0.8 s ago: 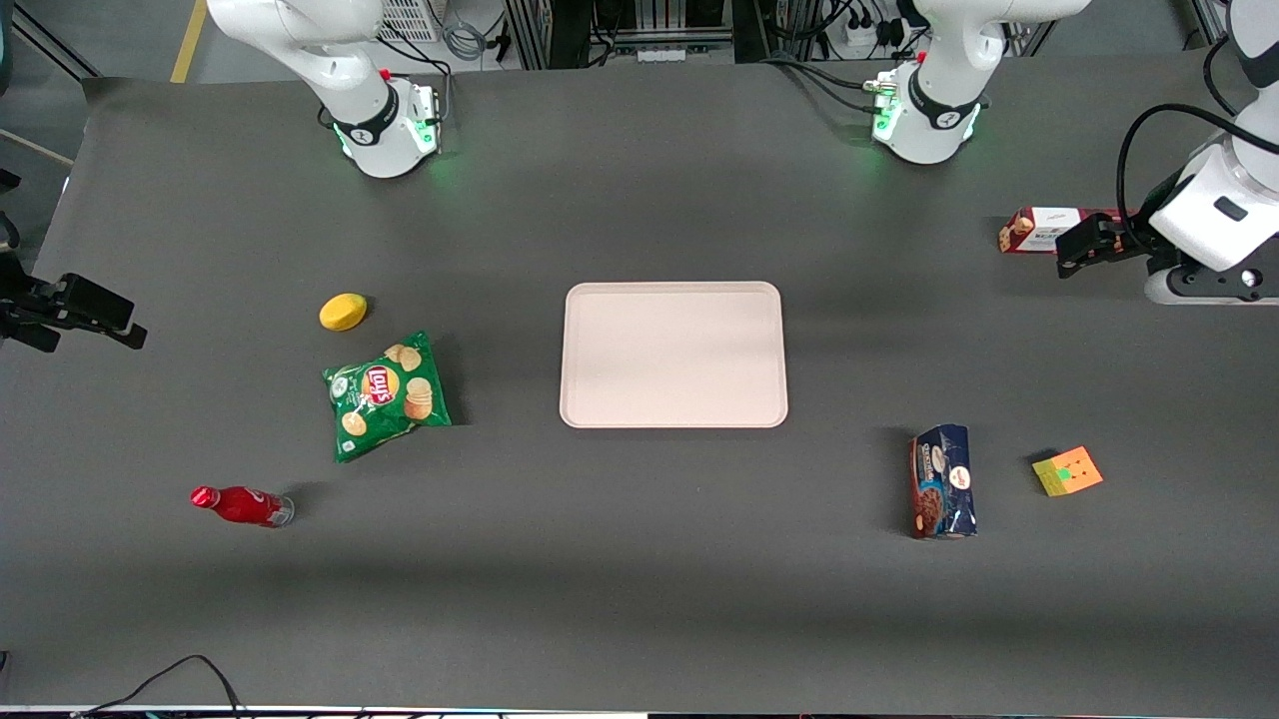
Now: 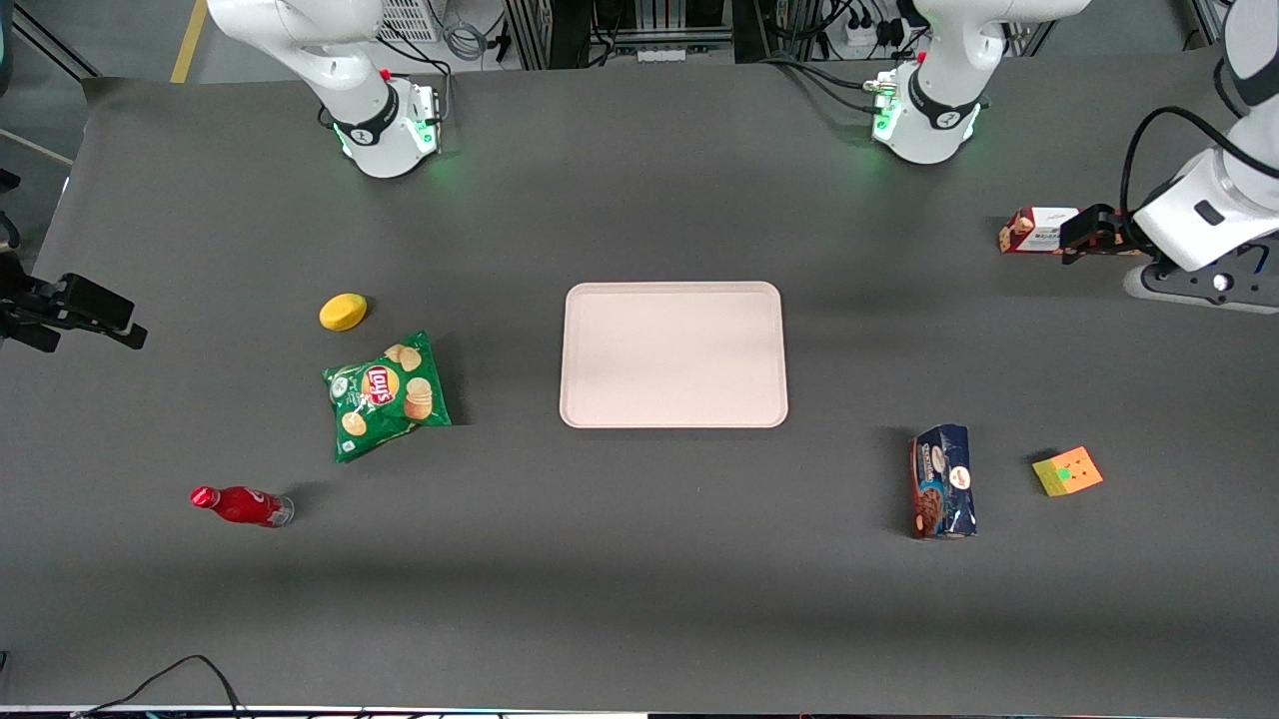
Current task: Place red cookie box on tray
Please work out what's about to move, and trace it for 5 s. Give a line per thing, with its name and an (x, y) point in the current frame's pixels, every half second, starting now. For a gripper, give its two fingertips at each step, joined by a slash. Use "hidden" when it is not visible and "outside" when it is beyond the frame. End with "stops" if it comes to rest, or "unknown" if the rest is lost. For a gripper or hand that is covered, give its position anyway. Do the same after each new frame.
gripper: (1068, 257)/(1151, 267) (1139, 231)/(1192, 278) (1126, 209)/(1151, 263) (1110, 188)/(1129, 240) (1106, 189)/(1122, 236) (1103, 195)/(1117, 241) (1101, 199)/(1114, 244) (1095, 203)/(1107, 243) (1088, 210)/(1097, 240) (1088, 221)/(1093, 233) (1088, 226)/(1093, 238)

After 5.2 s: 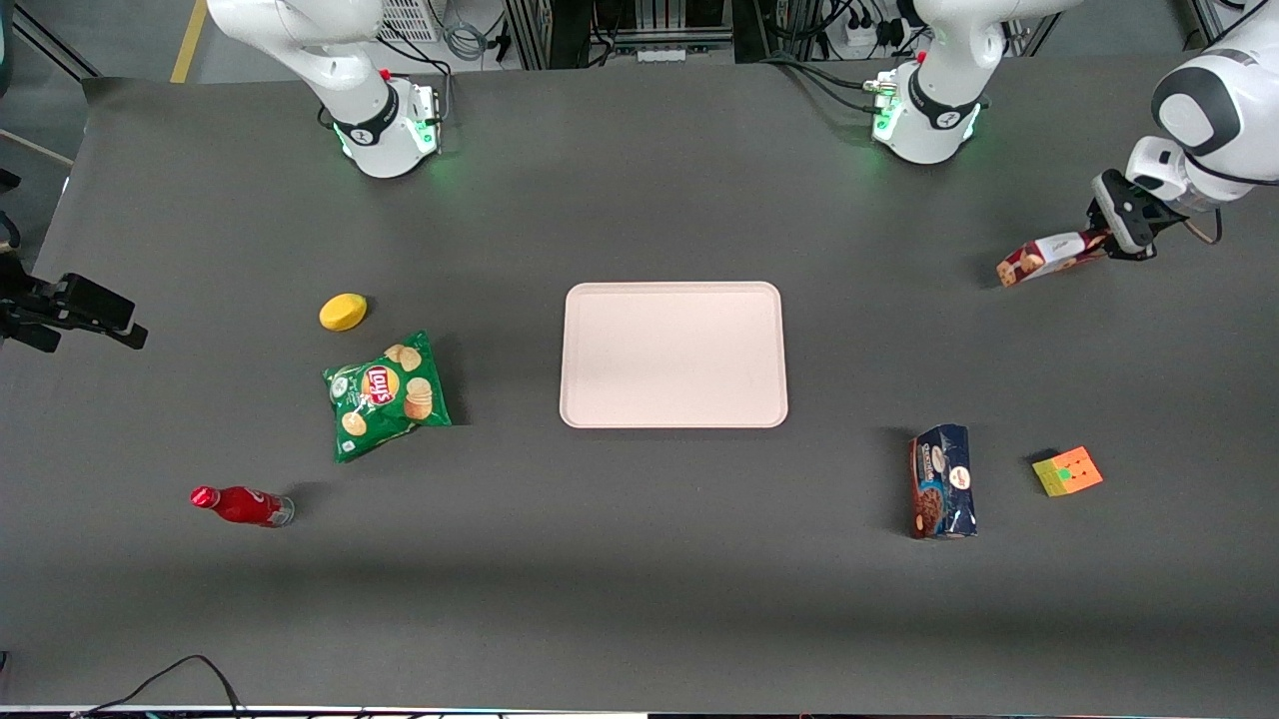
red cookie box: (1067, 250) (1038, 305) (949, 329) (842, 339) (781, 353) (767, 351) (755, 348) stops
gripper: (1081, 238)/(1087, 250) (1059, 284)/(1068, 297) (963, 290)/(977, 300) (820, 307)/(836, 310) (768, 338)/(783, 339) (750, 336)/(764, 335) (742, 335)/(755, 335) (733, 335)/(763, 334) (724, 340)/(780, 336) (844, 365)/(909, 368) (1003, 303)/(1078, 306)

